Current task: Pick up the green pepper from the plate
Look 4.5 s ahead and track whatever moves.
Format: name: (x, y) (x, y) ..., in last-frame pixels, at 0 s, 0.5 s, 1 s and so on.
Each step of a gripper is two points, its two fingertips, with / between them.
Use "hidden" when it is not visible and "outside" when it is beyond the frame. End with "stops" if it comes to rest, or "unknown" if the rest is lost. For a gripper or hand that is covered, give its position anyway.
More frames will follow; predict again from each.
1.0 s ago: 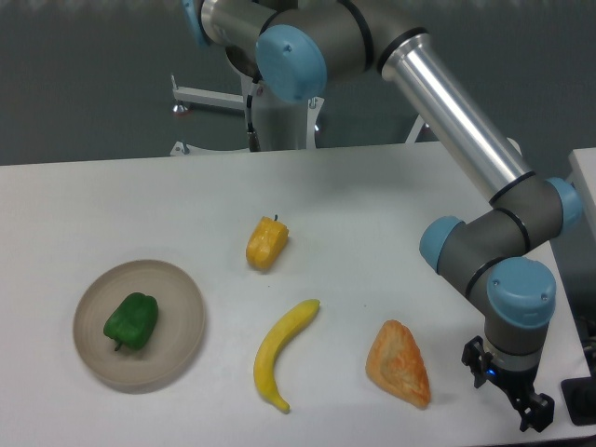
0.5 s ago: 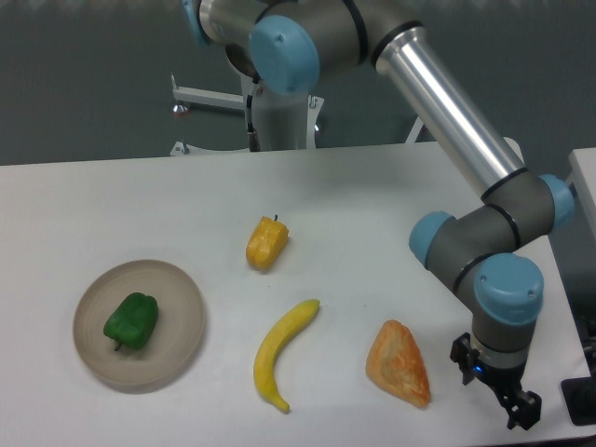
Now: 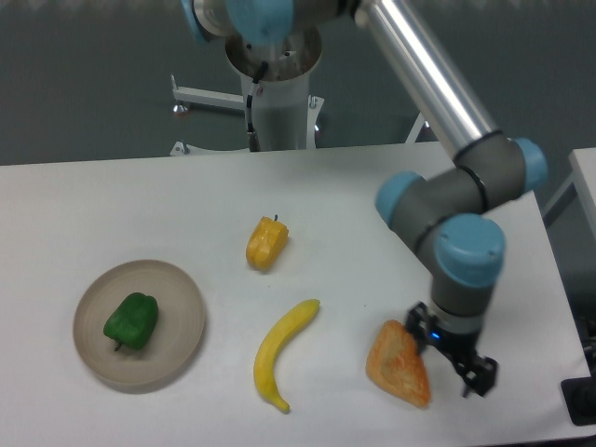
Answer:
green pepper: (131, 321) (131, 321) (131, 321) (131, 321) (131, 321) (131, 321) (129, 321) (133, 320) (236, 308) (313, 300)
gripper: (465, 389)/(421, 351) (345, 344)/(295, 320) (227, 316)/(175, 301) (170, 311)/(120, 296) (161, 317)/(112, 301) (157, 324)/(109, 308) (146, 326)/(117, 315) (148, 323)/(117, 312) (254, 311)/(223, 298) (341, 304)/(310, 289)

